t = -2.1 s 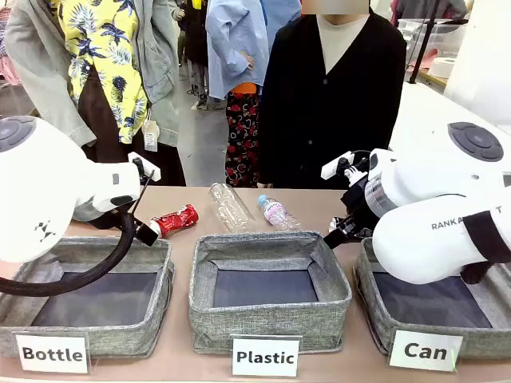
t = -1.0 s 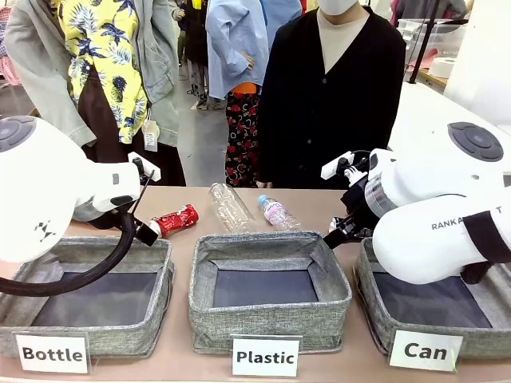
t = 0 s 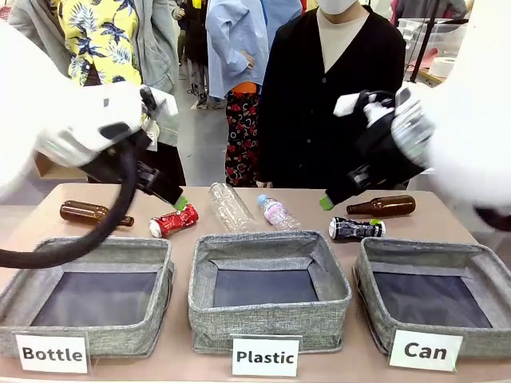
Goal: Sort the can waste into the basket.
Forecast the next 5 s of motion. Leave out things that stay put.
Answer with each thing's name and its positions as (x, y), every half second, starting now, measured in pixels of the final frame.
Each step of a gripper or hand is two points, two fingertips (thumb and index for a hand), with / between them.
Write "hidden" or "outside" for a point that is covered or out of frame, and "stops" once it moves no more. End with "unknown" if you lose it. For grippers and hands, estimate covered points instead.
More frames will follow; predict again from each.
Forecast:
brown glass bottle: (95, 215) (95, 215) (95, 215) (95, 215) (95, 215) (95, 215) (95, 215) (96, 215) (100, 204) (105, 188) (115, 239)
hand on the left: (271, 186)/(263, 190) (271, 186)/(263, 190) (272, 186)/(264, 190) (273, 187)/(265, 191) (261, 179)/(253, 184) (190, 157)/(183, 163) (107, 191)/(88, 200) (102, 204)/(85, 220) (110, 200)/(86, 208) (121, 191)/(88, 190) (123, 227)/(94, 241)
robot's left gripper: (181, 207)/(150, 190) (18, 213)/(28, 222) outside outside outside outside outside outside outside outside outside
robot's right gripper: (354, 192)/(325, 205) (486, 184)/(479, 159) outside outside outside (466, 219)/(433, 208) (446, 220)/(409, 221) (382, 190)/(362, 205) (352, 205)/(364, 227) (352, 204)/(368, 228) (348, 200)/(358, 223)

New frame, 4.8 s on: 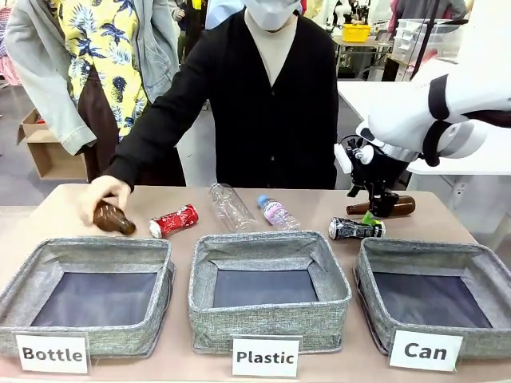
brown glass bottle: (112, 218) (119, 270) (119, 289) (114, 285) stops
black Pepsi can: (357, 229) (357, 229) (357, 229) (357, 229) (356, 228) (359, 222) (375, 199) (421, 193) (427, 235) (434, 278) (437, 304)
small plastic bottle with blue cap: (279, 214) (279, 214) (279, 214) (279, 214) (279, 214) (279, 214) (279, 214) (279, 213) (282, 207) (285, 201) (283, 212)
hand on the left: (121, 210)/(90, 223) (124, 253)/(99, 268) outside outside outside outside outside outside outside outside (288, 189)/(273, 199)
robot's right gripper: (351, 198)/(363, 223) (345, 205)/(352, 227) (344, 218)/(352, 237) (343, 220)/(350, 239) (347, 231)/(350, 237) (349, 233)/(352, 239) (356, 210)/(356, 210) (416, 222)/(416, 222) (450, 269)/(459, 280) (449, 262)/(465, 282) (450, 256)/(470, 283)

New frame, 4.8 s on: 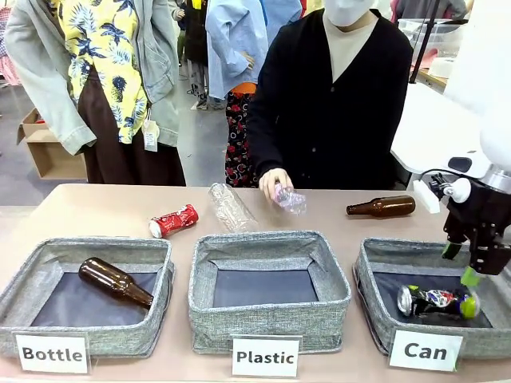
small plastic bottle with blue cap: (287, 198) (277, 234) (268, 270) (263, 286) stops
large clear plastic bottle: (232, 210) (232, 210) (232, 210) (232, 210) (232, 210) (232, 210) (232, 210) (232, 210) (232, 210) (229, 209) (255, 190)
hand on the left: (291, 190)/(274, 199) (285, 188)/(272, 199) (279, 185)/(270, 199) outside outside outside outside (251, 186)/(242, 188) (259, 163)/(250, 168) (239, 199)/(220, 201) (254, 172)/(239, 174)
robot's left gripper: outside outside outside outside outside outside outside (18, 275)/(11, 298) (127, 264)/(102, 265) (134, 219)/(110, 216) (153, 189)/(131, 183)
robot's right gripper: (449, 257)/(469, 284) (441, 250)/(458, 277) (436, 215)/(440, 220) (439, 178)/(452, 170) (435, 191)/(444, 186) stops

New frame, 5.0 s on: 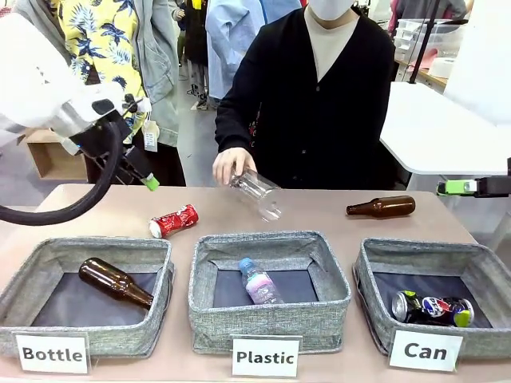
brown glass bottle: (383, 207) (383, 207) (383, 207) (383, 207) (383, 207) (383, 207) (383, 207) (383, 207) (383, 207) (358, 184) (303, 176)
crushed red can: (174, 221) (174, 221) (174, 221) (174, 221) (174, 221) (174, 221) (174, 221) (174, 221) (173, 217) (167, 198) (131, 206)
small plastic bottle with blue cap: (262, 287) (258, 289) (250, 300) (248, 304) stops
large clear plastic bottle: (255, 190) (270, 243) (268, 275) stops
hand on the left: (254, 172)/(239, 174) (264, 228)/(250, 232) (270, 212)/(261, 221) (257, 188)/(249, 193) outside outside outside outside (270, 187)/(262, 190) (299, 178)/(294, 182) (287, 166)/(278, 181)
hand on the right: outside outside outside outside outside outside outside (350, 170)/(347, 178) (379, 191)/(385, 207) (355, 173)/(363, 194) (313, 156)/(312, 172)
robot's left gripper: (153, 189)/(131, 183) (36, 183)/(43, 185) (16, 205)/(26, 209) (133, 197)/(122, 193) (167, 212)/(151, 198) (182, 226)/(167, 211) (179, 233)/(164, 217) (175, 231)/(172, 229) (175, 231)/(173, 229) (173, 214)/(173, 214) (109, 247)/(109, 247)

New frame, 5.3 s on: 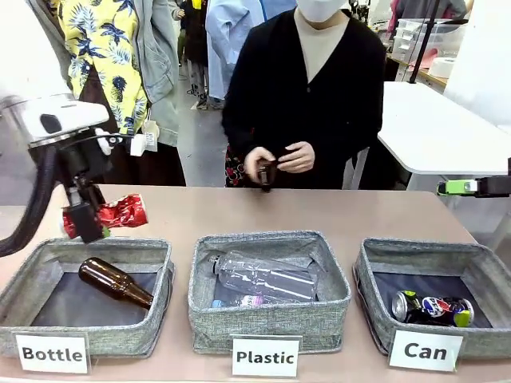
brown glass bottle: (266, 173) (137, 215) (80, 281) (75, 295) (73, 301) stops
crushed red can: (105, 216) (124, 194) hidden hidden hidden (87, 153) (302, 196) (398, 234) (433, 257) (428, 257) (410, 283)
hand on the left: (273, 159)/(259, 182) (154, 182)/(134, 191) (98, 260)/(63, 267) (140, 195)/(124, 204) (207, 156)/(206, 166) (267, 187)/(262, 189) outside outside outside outside outside
hand on the right: (287, 148)/(279, 160) (267, 147)/(259, 164) (262, 149)/(257, 170) (277, 147)/(271, 167) (295, 146)/(286, 160) outside outside outside outside outside outside
robot's left gripper: (109, 248)/(109, 248) (127, 223)/(127, 223) outside outside outside (124, 188)/(124, 188) (325, 226)/(325, 226) (399, 260)/(399, 260) (433, 287)/(428, 273) (429, 284)/(418, 257) (444, 276)/(428, 241)
robot's right gripper: (436, 191)/(445, 186) (436, 191)/(445, 186) (436, 191)/(445, 186) (436, 191)/(445, 186) (436, 191)/(445, 186) (455, 189)/(464, 185) outside outside outside stops

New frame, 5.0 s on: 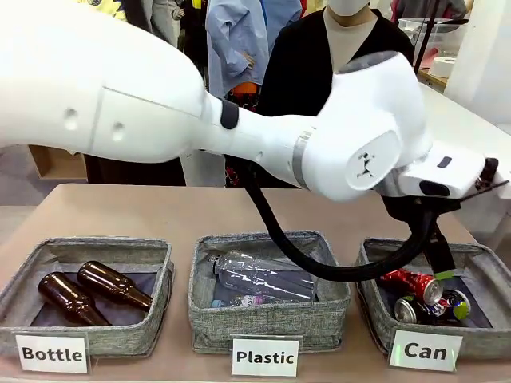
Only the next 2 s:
robot's left gripper: (444, 276)/(428, 241) (388, 229)/(367, 201) (193, 141)/(181, 146) (56, 137)/(63, 163) (87, 136)/(88, 158)
robot's right gripper: outside outside (468, 199)/(482, 191) (399, 186)/(408, 168) (408, 189)/(419, 173)

